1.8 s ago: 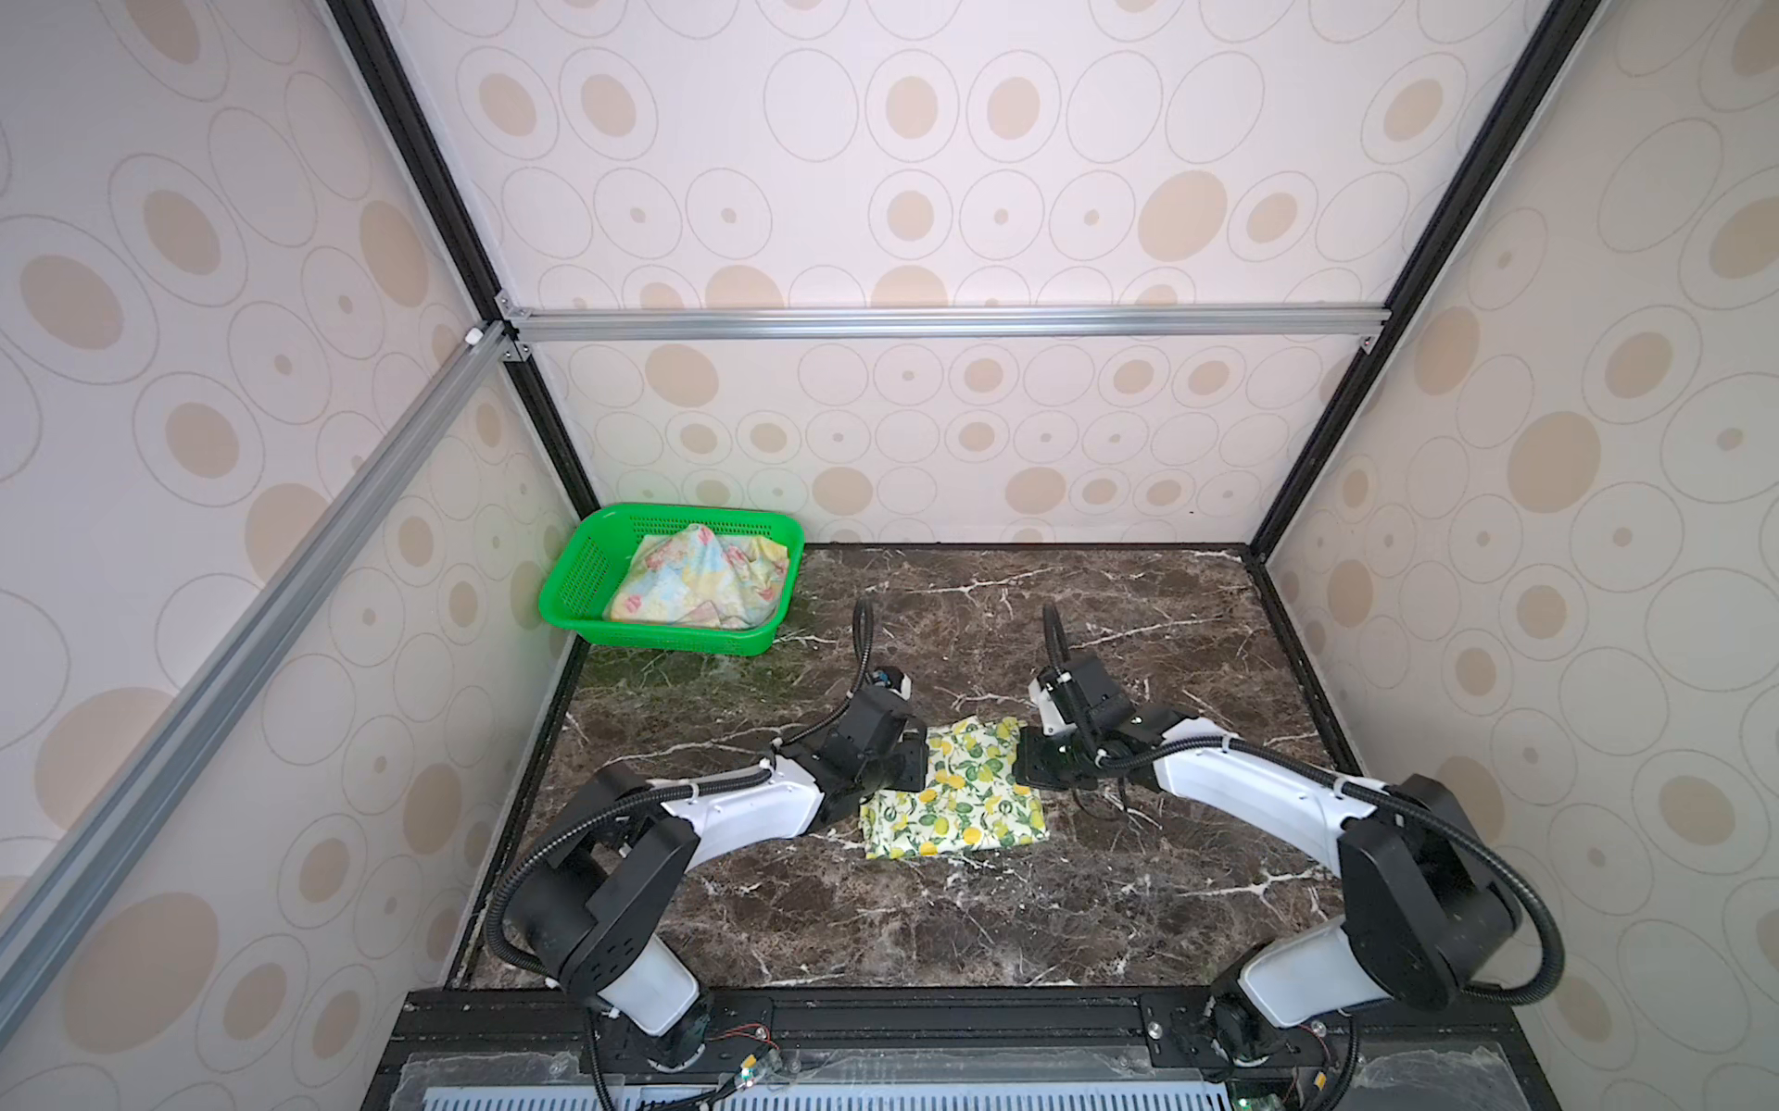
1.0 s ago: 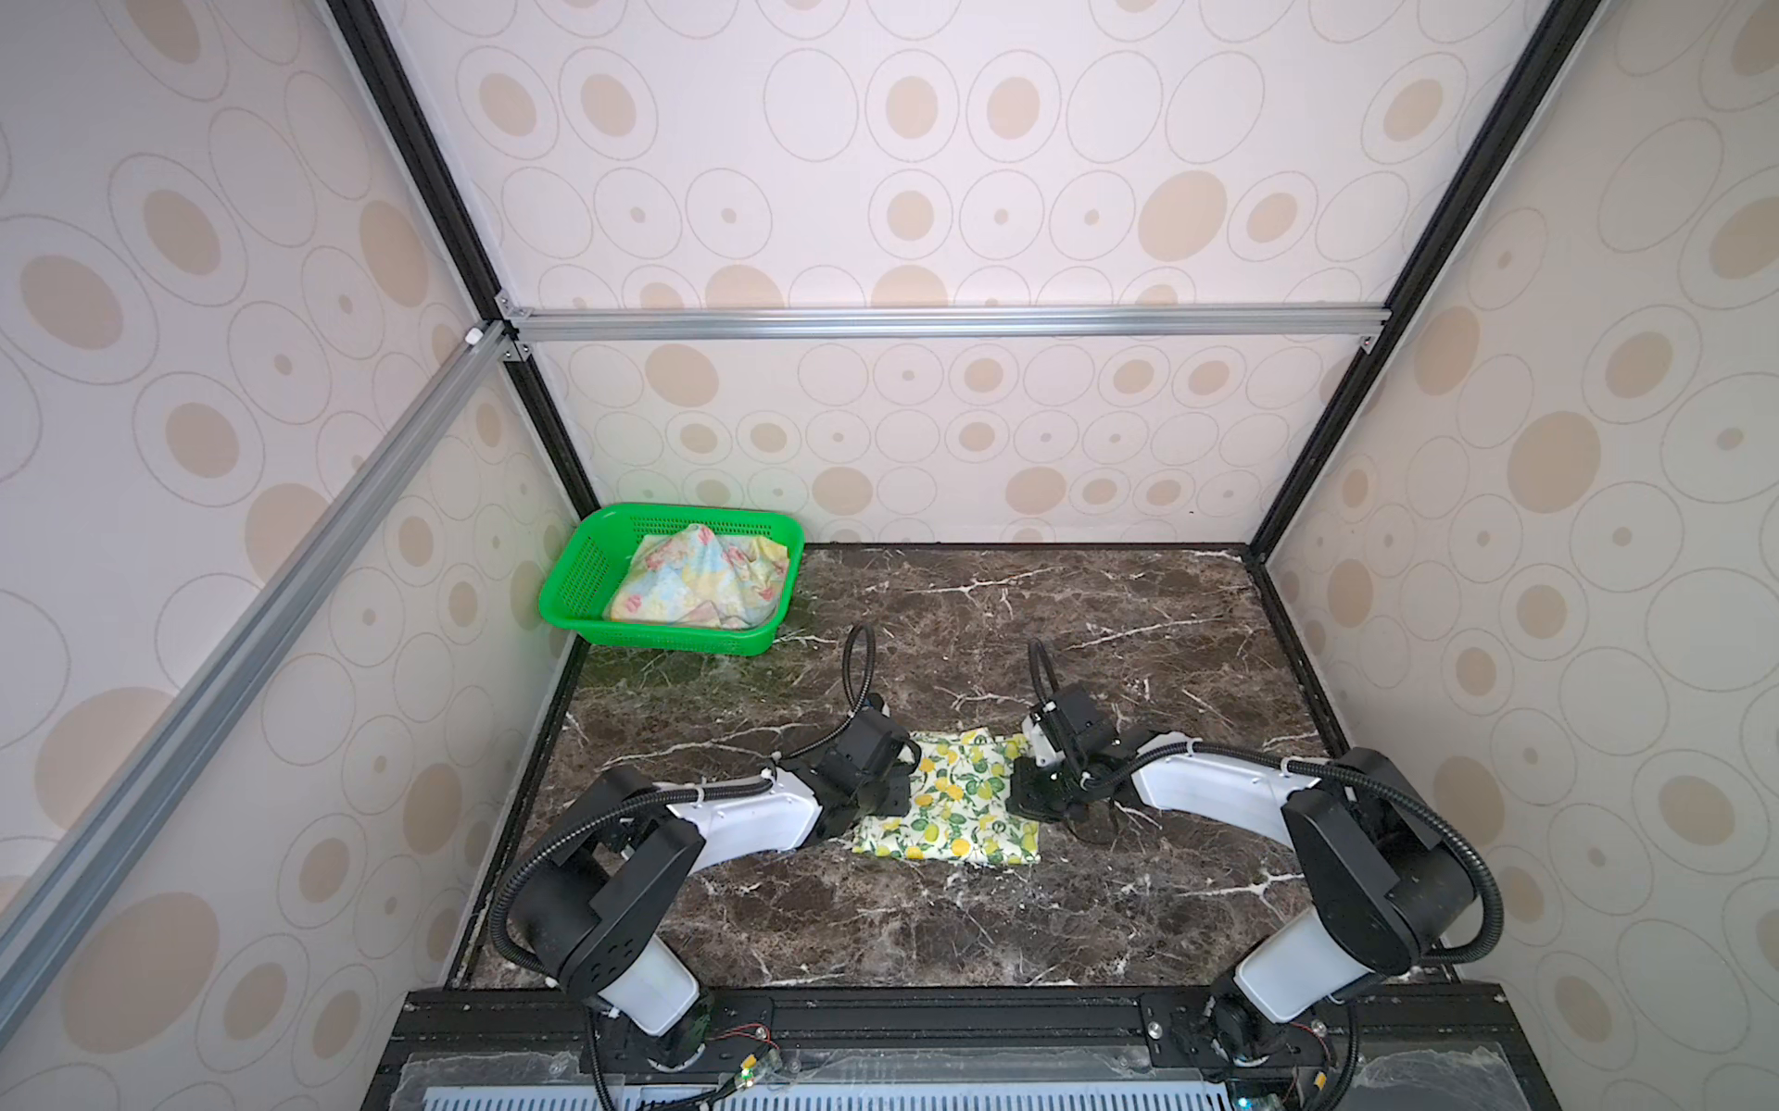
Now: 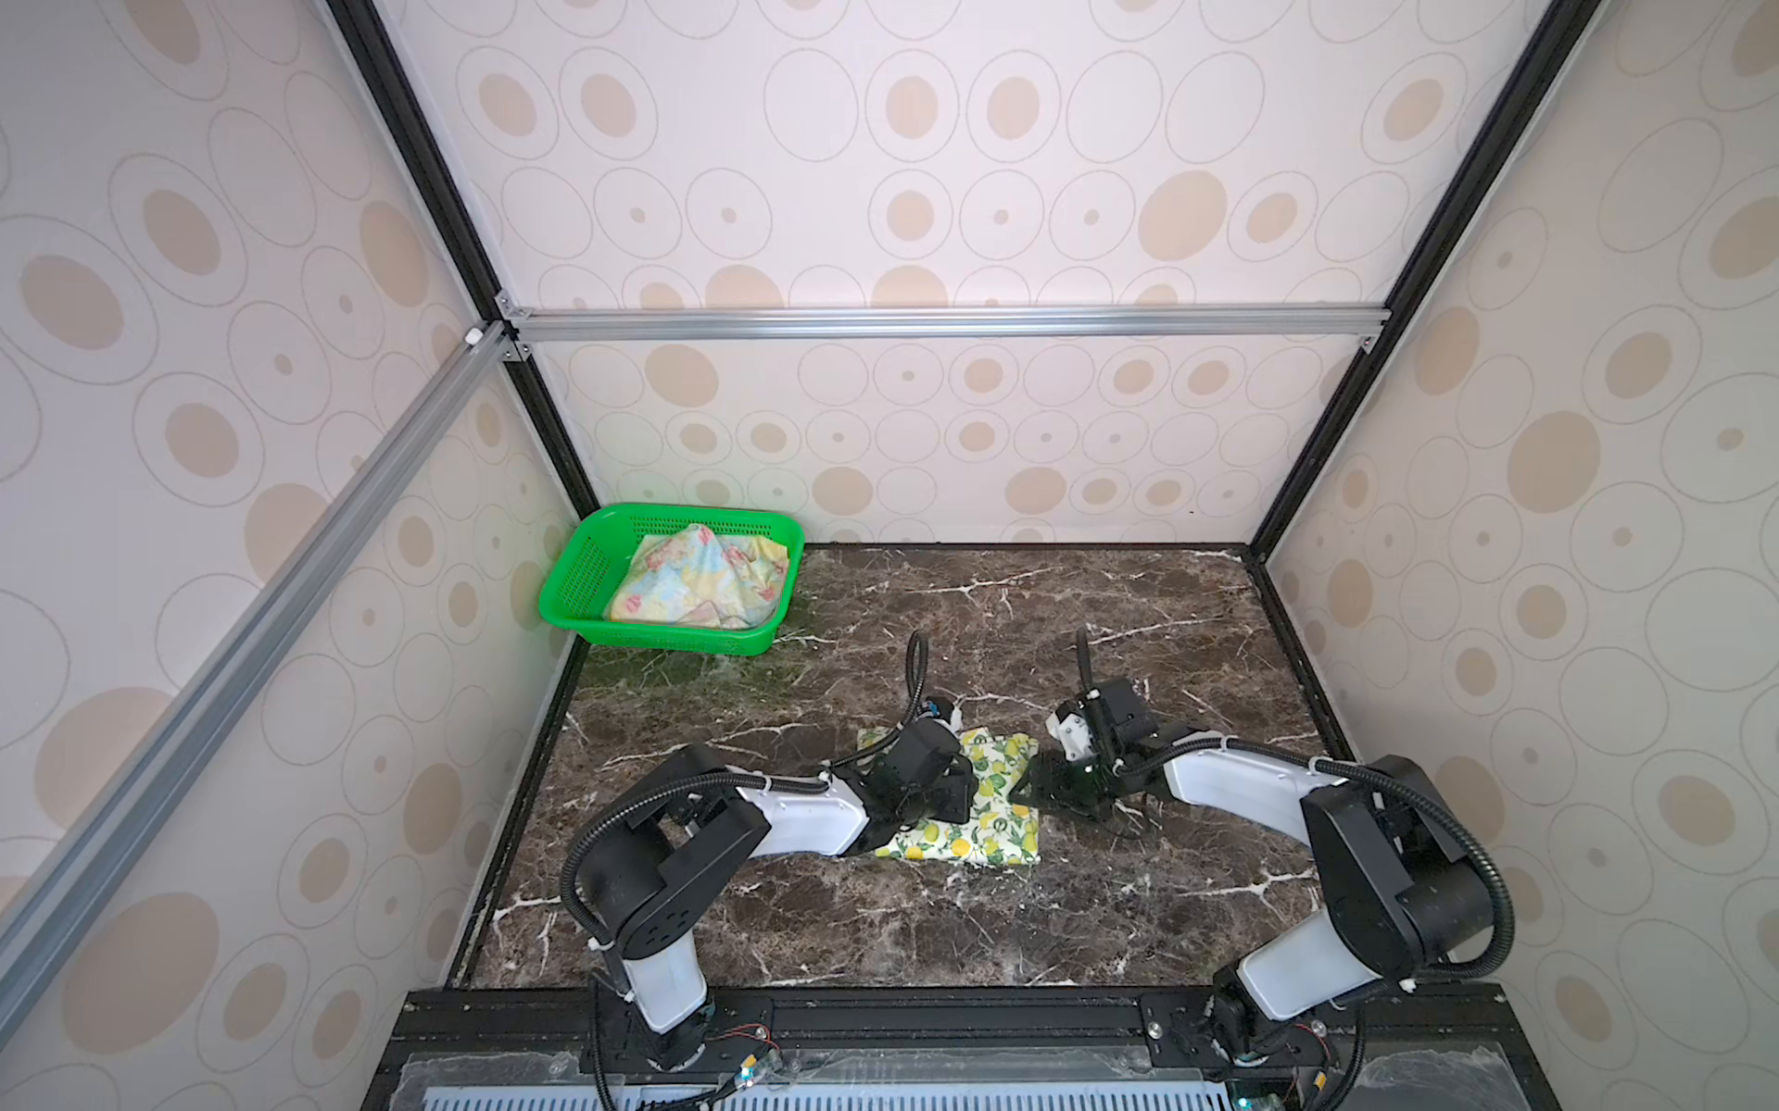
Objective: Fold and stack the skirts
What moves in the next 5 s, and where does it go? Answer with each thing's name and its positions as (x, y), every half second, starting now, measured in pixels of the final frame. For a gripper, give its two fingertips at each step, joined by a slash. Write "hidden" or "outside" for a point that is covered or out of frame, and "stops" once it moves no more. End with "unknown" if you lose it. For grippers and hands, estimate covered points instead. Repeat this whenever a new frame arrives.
lemon print skirt: (948, 797) (948, 797) (958, 793) (987, 780) (1062, 723) (1126, 672) (1143, 656) (1167, 642) stops
robot's left gripper: (961, 782)/(977, 785) (965, 787)/(981, 790) (969, 786)/(985, 789) (959, 776)/(975, 779) (937, 758)/(953, 760) (929, 730)/(946, 731) (924, 732)/(940, 732) (923, 728)/(939, 728) (921, 730)/(937, 730) (912, 725)/(933, 725) (819, 660)/(874, 651)
robot's right gripper: (1010, 794)/(1039, 804) (1010, 786)/(1029, 794) (1017, 787)/(1023, 790) (1044, 747)/(1044, 747) (1121, 704)/(1121, 704) (1190, 651)/(1190, 651) (1207, 639)/(1207, 639) (1231, 625)/(1232, 625) (1232, 636)/(1232, 636) (1225, 637)/(1247, 647) (1218, 636)/(1242, 652)

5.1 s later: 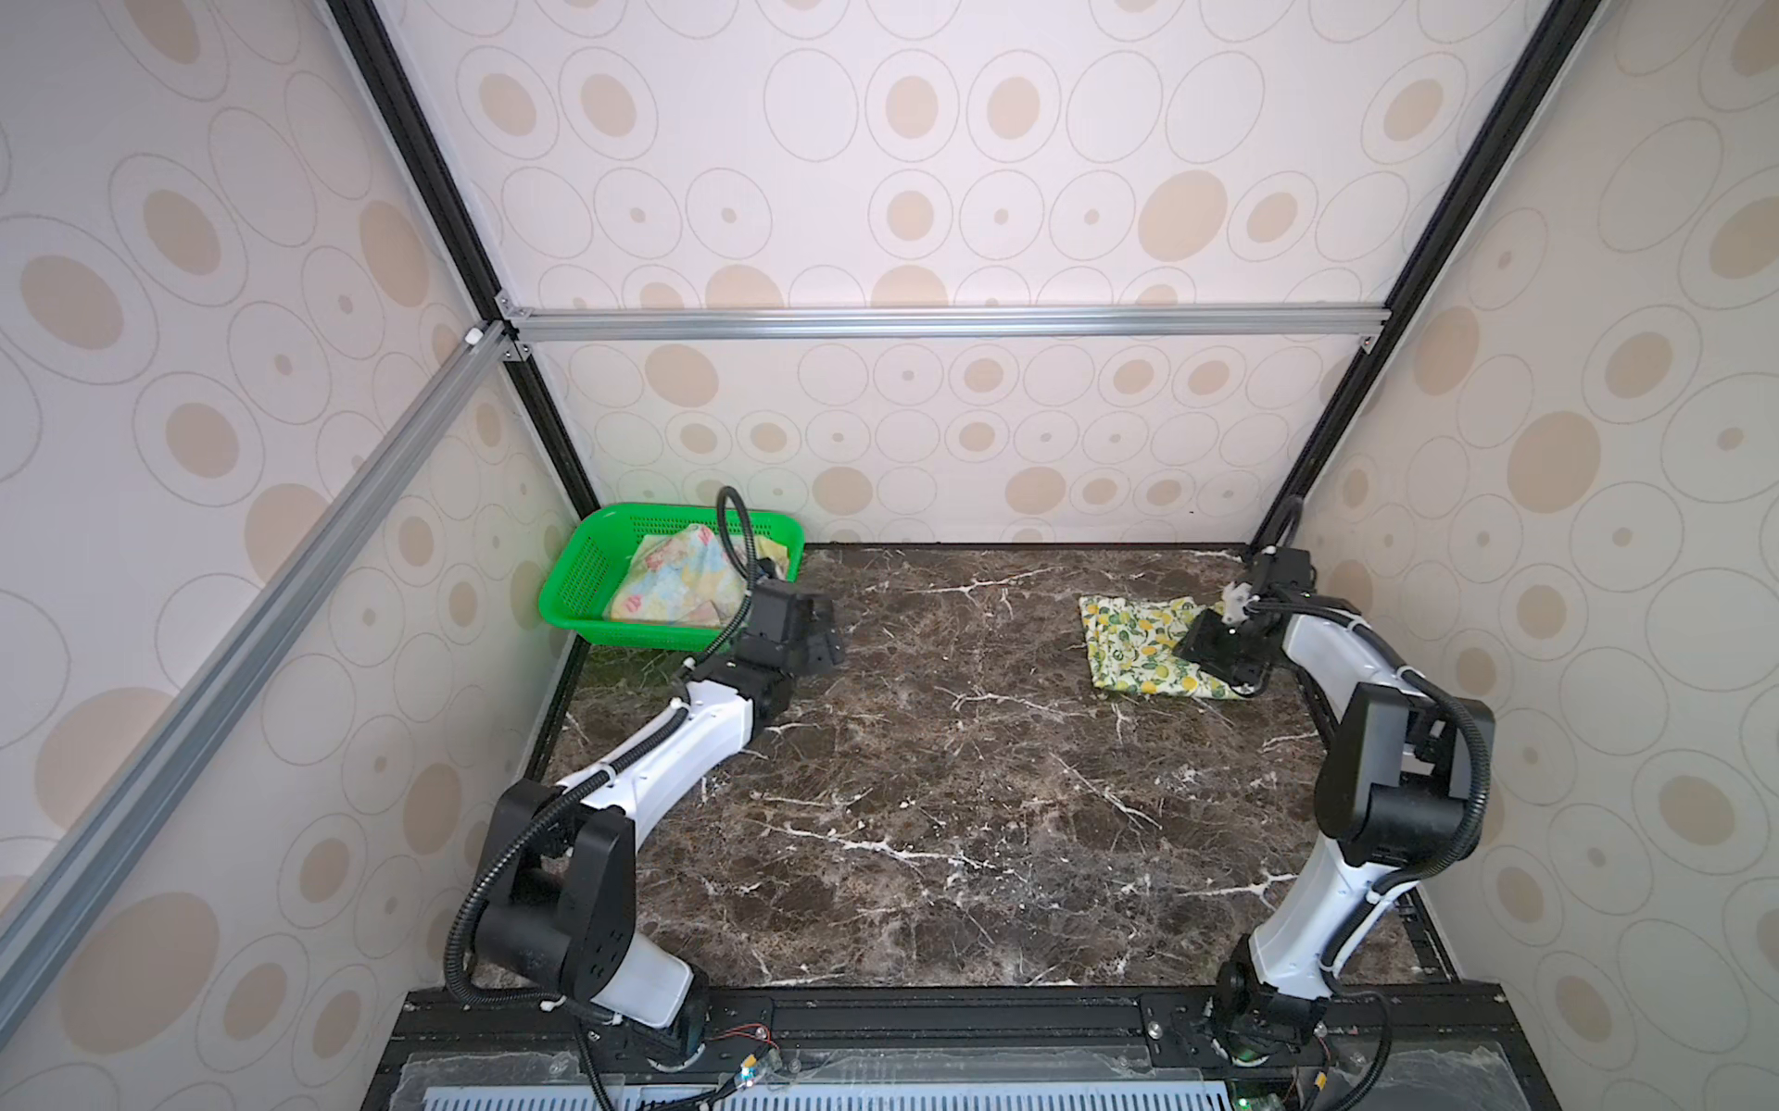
pastel floral skirt: (698, 578) (701, 579) (703, 580) (703, 580) (706, 576) (725, 505) (812, 526) (928, 694) (939, 780) stops
robot's left gripper: (767, 641)/(826, 625) (662, 572)/(713, 548) (658, 556)/(709, 537) (670, 566)/(707, 554) (693, 556)/(695, 555) (669, 425)/(671, 424) (779, 412)/(780, 412) (911, 702)/(913, 702) (841, 727)/(887, 716) (836, 799)/(863, 792) (859, 828)/(883, 822)
robot's right gripper: (1179, 648)/(1203, 662) (1094, 652)/(1117, 662) (1097, 637)/(1120, 647) (1097, 639)/(1120, 648) (1101, 635)/(1124, 645) (1110, 624)/(1134, 634) (1120, 630)/(1143, 640) (1116, 663)/(1139, 673) (1038, 711)/(1062, 716) (1028, 750)/(1028, 750) (986, 686)/(986, 686)

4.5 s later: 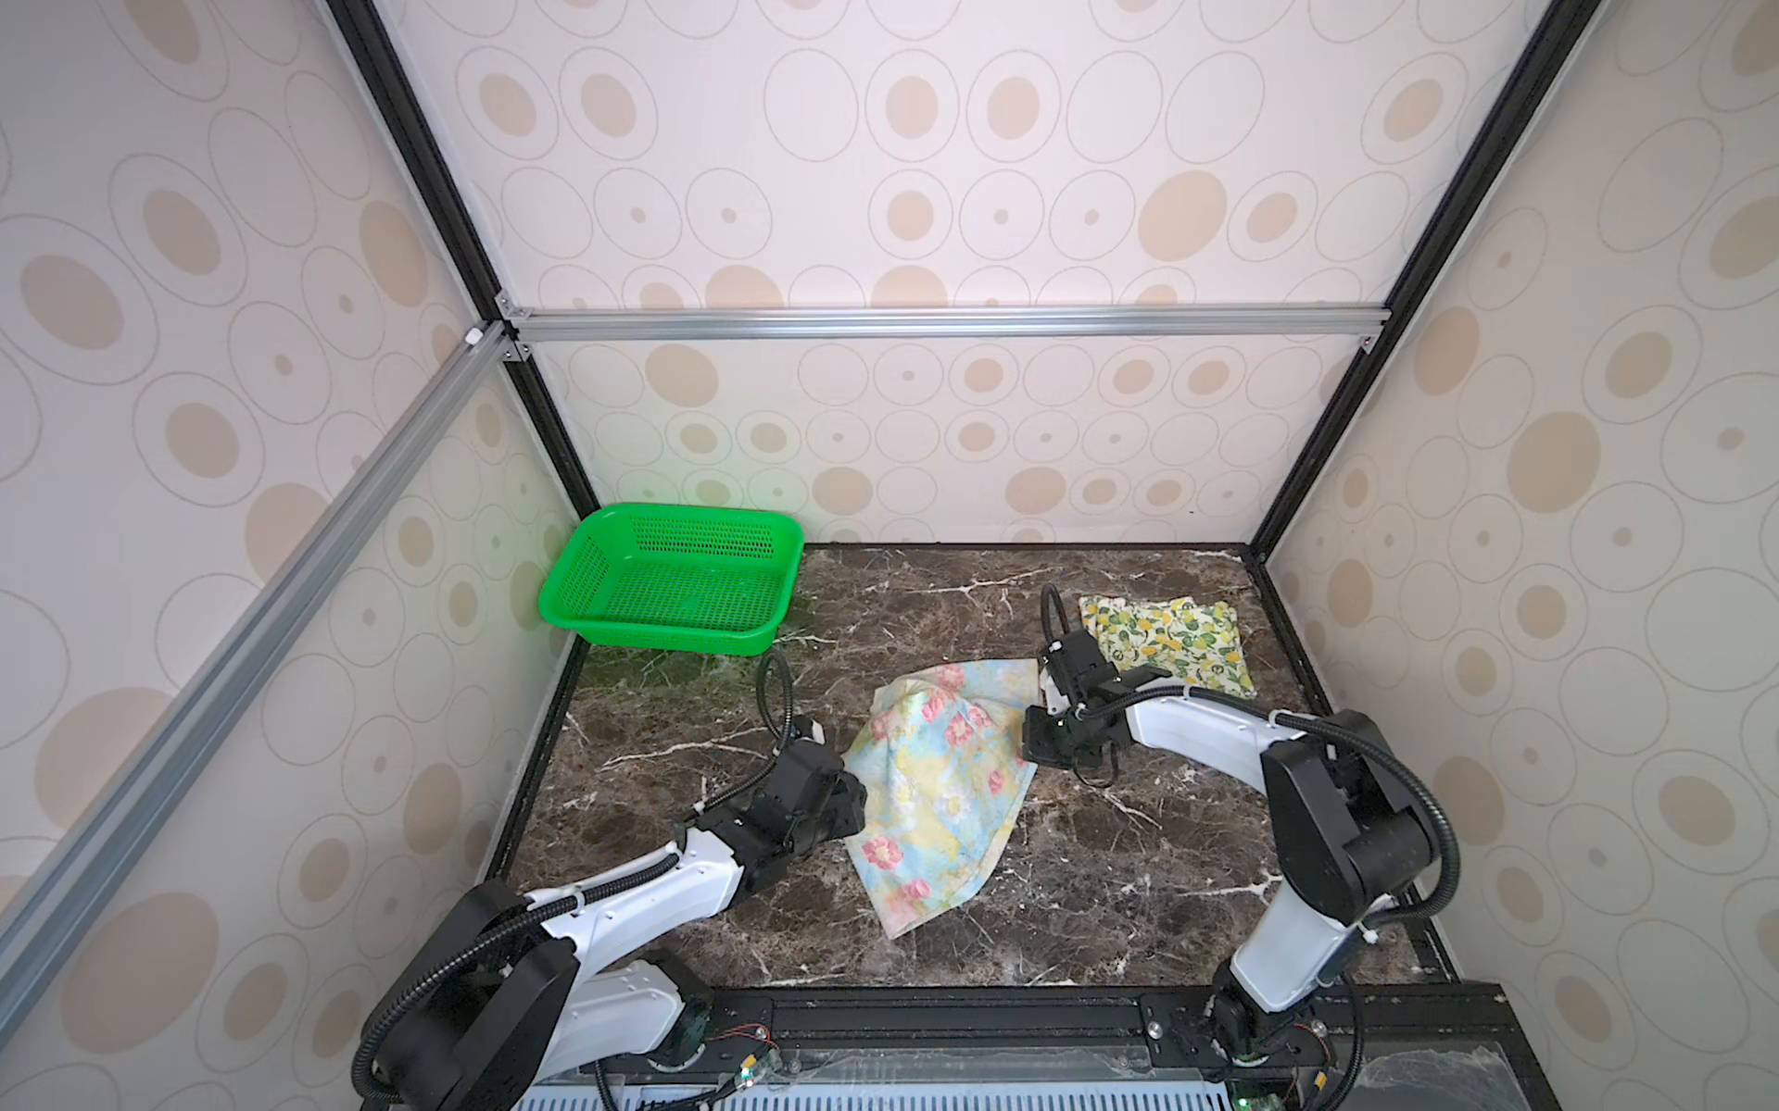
pastel floral skirt: (939, 780) (935, 768) (930, 755) (926, 742) (920, 726) (915, 719) (913, 719) (908, 718) (901, 723) (901, 761) (903, 764)
robot's left gripper: (836, 799)/(863, 792) (859, 828)/(883, 822) (864, 762)/(894, 759) (847, 805)/(870, 804) (905, 833)/(926, 832) (951, 795)/(980, 795) (801, 789)/(857, 775) (802, 782)/(850, 765) (763, 752)/(810, 730) (764, 750)/(813, 734) (772, 798)/(818, 782)
robot's right gripper: (1028, 750)/(1028, 750) (986, 686)/(986, 686) (995, 693)/(995, 693) (982, 780)/(983, 780) (965, 741)/(965, 741) (1003, 705)/(1019, 706) (953, 810)/(987, 800) (903, 869)/(938, 837) (903, 851)/(903, 850) (951, 773)/(951, 773) (978, 801)/(1011, 796)

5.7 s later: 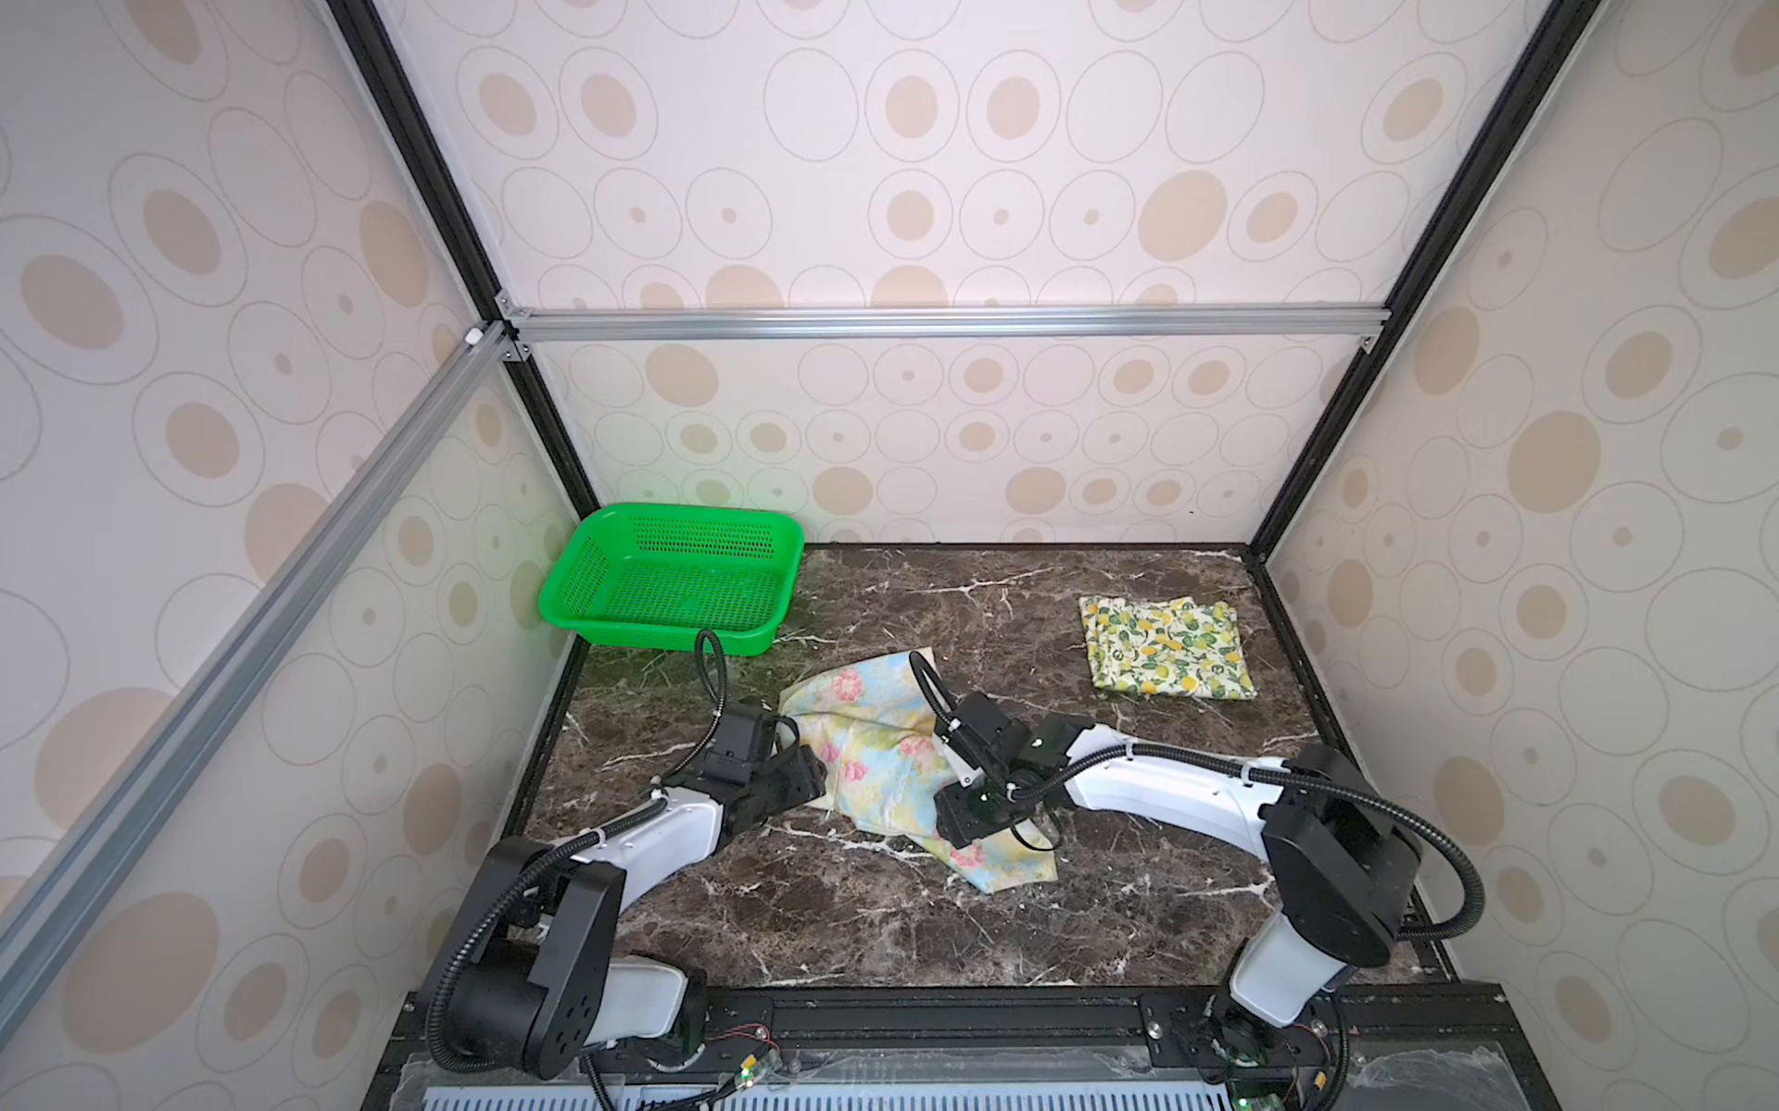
pastel floral skirt: (906, 767) (911, 763) (927, 754) (948, 733) (945, 728) (962, 725) (975, 726) (1001, 731) (1013, 730) (1010, 721) (985, 650)
robot's left gripper: (784, 788)/(824, 771) (781, 784)/(821, 768) (782, 773)/(828, 755) (831, 802)/(877, 794) (813, 768)/(862, 757) (821, 720)/(869, 706) (833, 690)/(881, 676) (864, 673)/(910, 663) (897, 683)/(928, 678) (921, 671)/(922, 671) (879, 581)/(880, 581)
robot's right gripper: (935, 825)/(969, 811) (941, 801)/(942, 800) (956, 708)/(956, 708) (959, 694)/(960, 694) (950, 693)/(950, 693) (947, 690)/(948, 690) (951, 691)/(951, 691) (950, 675)/(951, 675) (963, 653)/(963, 653) (985, 641)/(985, 641) (1020, 592)/(1020, 592)

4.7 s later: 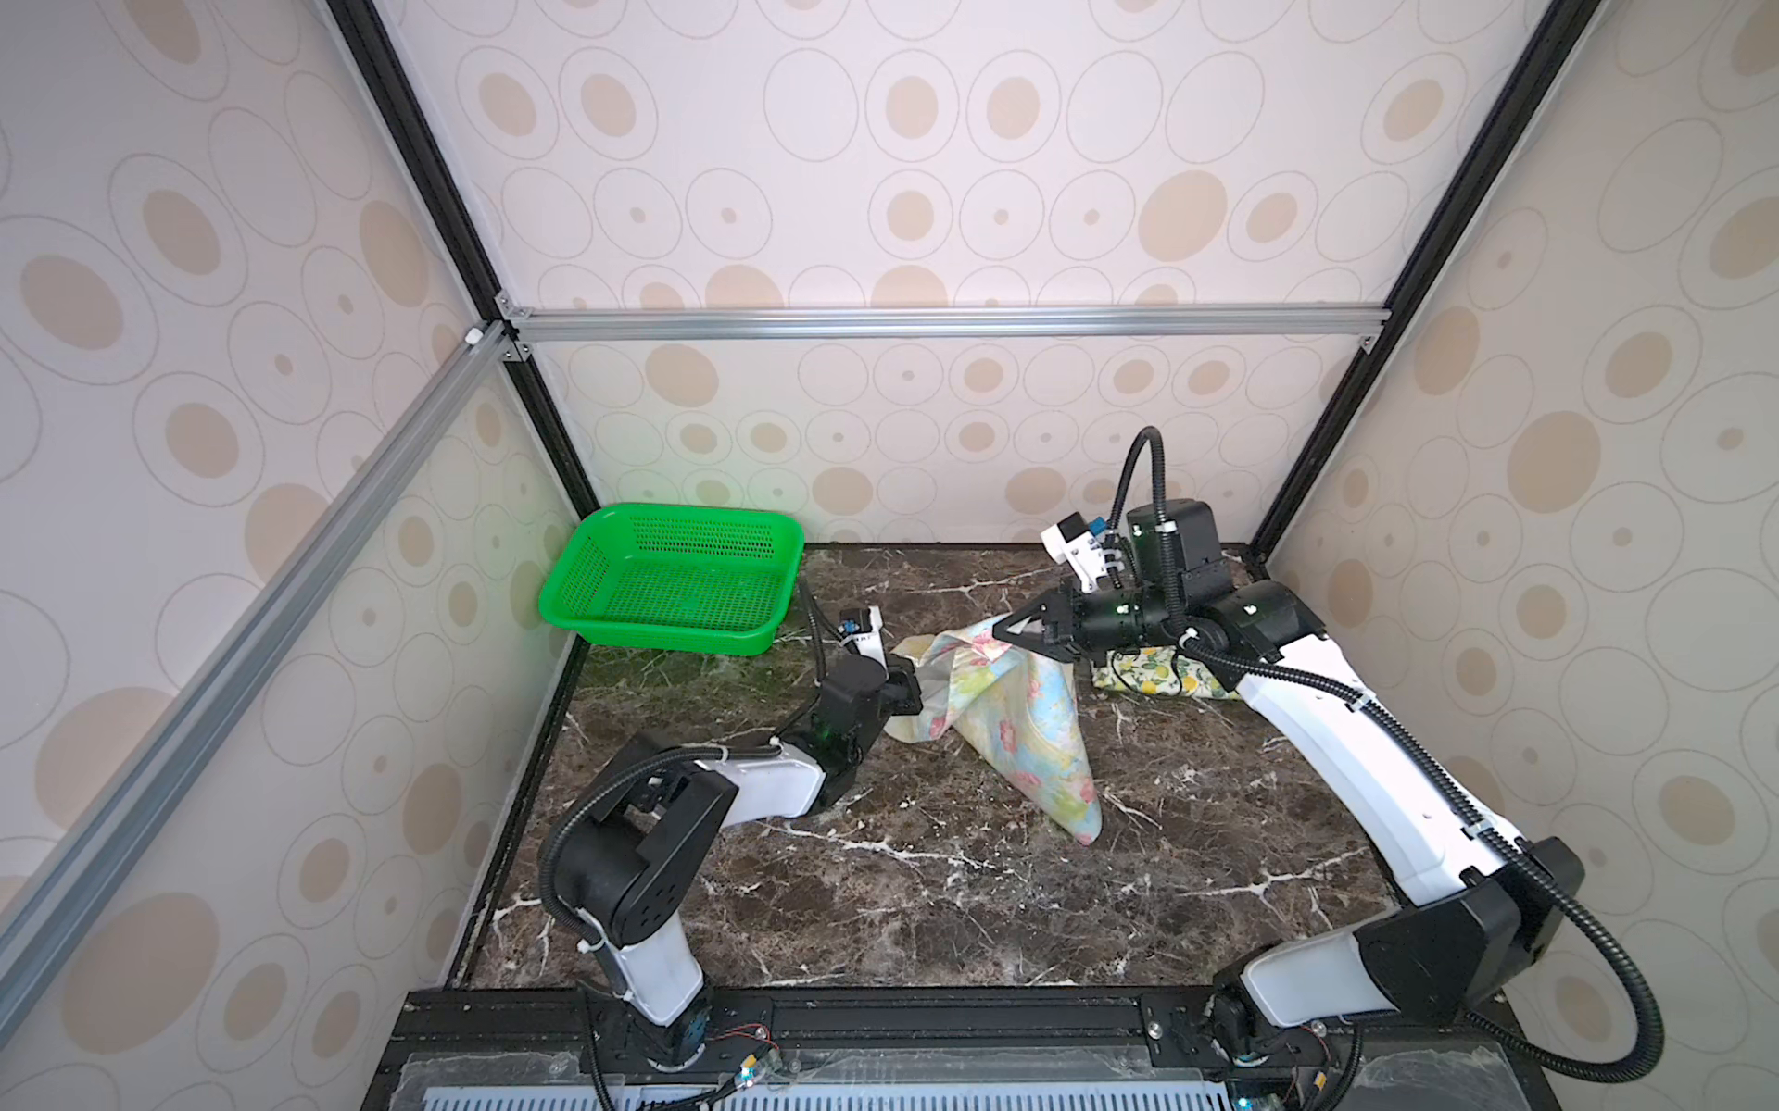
pastel floral skirt: (1006, 717) (972, 605) (960, 631) (955, 691) (951, 739) (947, 739) (945, 739) (945, 739) (945, 739) (945, 739) (925, 702)
robot's left gripper: (907, 652)/(908, 652) (849, 532)/(850, 532) (838, 583)/(839, 583) (796, 758)/(850, 759) (790, 789)/(848, 792) (789, 772)/(840, 773) (759, 766)/(800, 763) (768, 780)/(789, 779) (776, 773)/(777, 773) (781, 753)/(782, 753) (768, 731)/(769, 731)
robot's right gripper: (1000, 630)/(1000, 630) (1034, 544)/(1034, 544) (1051, 652)/(1051, 652) (1061, 778)/(1084, 787) (1020, 829)/(1049, 837) (1026, 840)/(1053, 849) (1026, 844)/(1053, 853) (1023, 849)/(1048, 857) (1019, 855)/(1044, 862) (1000, 885)/(1024, 890) (1007, 854)/(1008, 854)

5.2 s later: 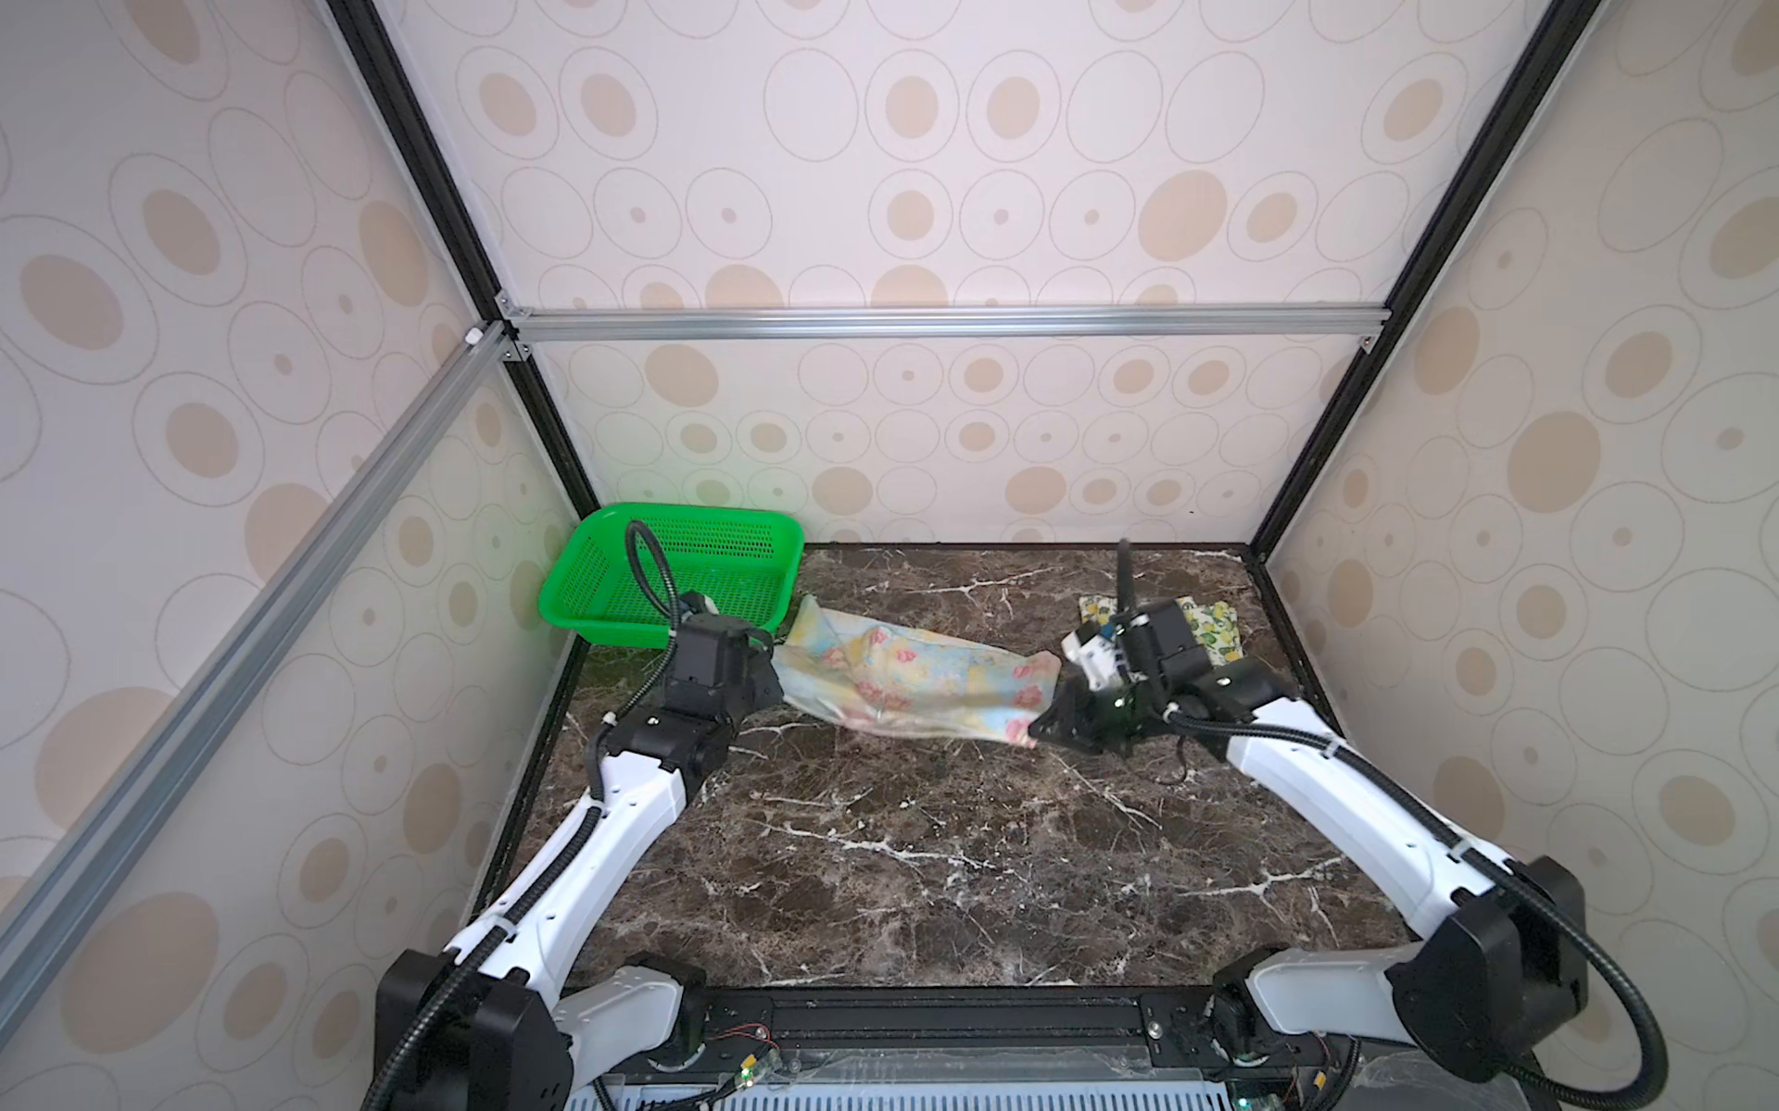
pastel floral skirt: (912, 678) (912, 661) (937, 553) (935, 637) (934, 722) (934, 722) (926, 722) (928, 724) (934, 730) stops
robot's left gripper: (746, 666)/(747, 666) (752, 582)/(753, 581) (786, 448)/(787, 447) (784, 638)/(785, 638) (767, 781)/(794, 767) (796, 770)/(813, 764) (804, 793)/(821, 787) (840, 832)/(859, 826) (891, 855)/(910, 851) (916, 869)/(942, 866) (783, 787)/(810, 773)
robot's right gripper: (1031, 731)/(1031, 731) (1049, 633)/(1049, 633) (1089, 489)/(1089, 489) (1060, 678)/(1060, 678) (1035, 802)/(1064, 813) (1044, 791)/(1044, 791) (1035, 768)/(1035, 768) (1044, 738)/(1044, 738) (1062, 773)/(1062, 773) (1056, 759)/(1056, 759) (986, 819)/(986, 819)

